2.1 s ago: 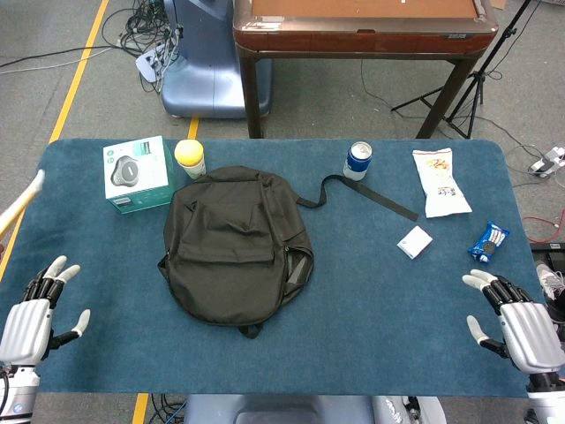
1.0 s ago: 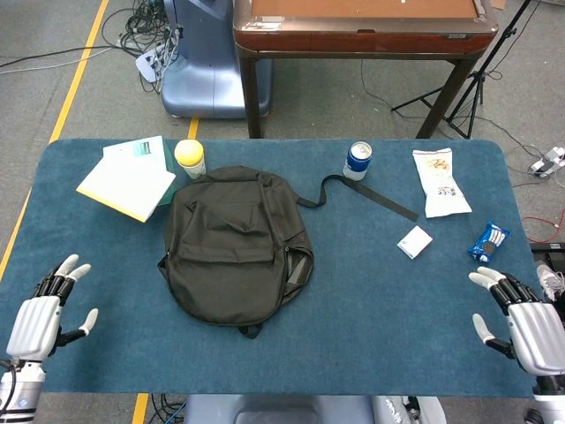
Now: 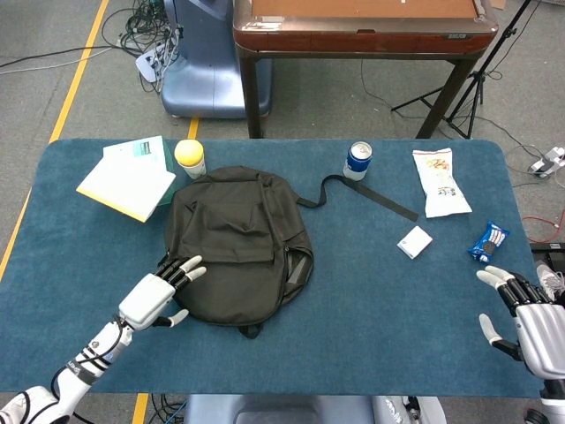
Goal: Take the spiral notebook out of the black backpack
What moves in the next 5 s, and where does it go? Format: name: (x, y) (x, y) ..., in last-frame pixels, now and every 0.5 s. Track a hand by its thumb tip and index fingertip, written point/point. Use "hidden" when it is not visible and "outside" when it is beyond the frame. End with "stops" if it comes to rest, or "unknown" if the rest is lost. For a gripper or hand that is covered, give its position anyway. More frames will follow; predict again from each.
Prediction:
left robot hand: (187, 312)/(206, 269) (198, 310)/(225, 274) (201, 303)/(225, 266) (205, 284)/(215, 269) (209, 263)/(215, 249) (218, 242)/(221, 226) (223, 235)/(225, 219) (218, 235)/(220, 219) stops
right robot hand: (482, 315)/(477, 274) (488, 319)/(485, 276) (493, 320)/(489, 278) (495, 320)/(491, 279) (466, 323)/(458, 282) (405, 327)/(385, 290) (335, 319)/(308, 290) (305, 307)/(277, 281) (292, 297)/(271, 269) (284, 295)/(262, 267) (277, 294)/(253, 265)

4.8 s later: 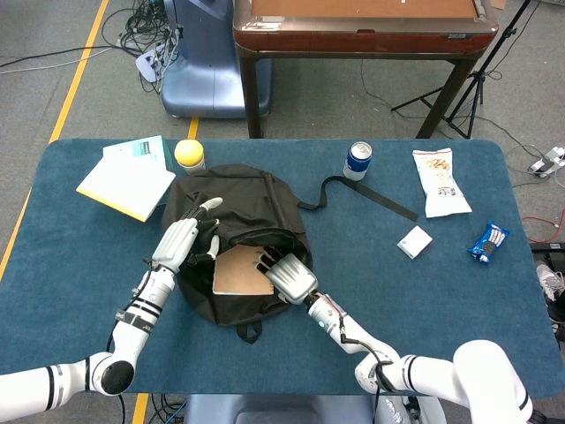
brown spiral notebook: (245, 263) (243, 263) (240, 261) (236, 257) (237, 254) (252, 266) (298, 282) (322, 281) (337, 274) (341, 258) (336, 241)
left robot hand: (216, 237)/(218, 221) (214, 237)/(216, 221) (212, 237)/(214, 221) (210, 236)/(211, 220) (207, 233)/(208, 217) (207, 238)/(210, 222) (222, 261)/(230, 230) (213, 268)/(218, 225) (204, 271)/(208, 224) (192, 271)/(194, 223) (162, 269)/(158, 220)
right robot hand: (281, 295)/(257, 266) (273, 293)/(248, 264) (265, 289)/(241, 263) (260, 285)/(241, 264) (260, 281)/(245, 261) (282, 276)/(273, 262) (337, 280)/(333, 267) (357, 276)/(351, 263) (361, 258)/(354, 242) (368, 235)/(357, 212) (407, 243)/(398, 205)

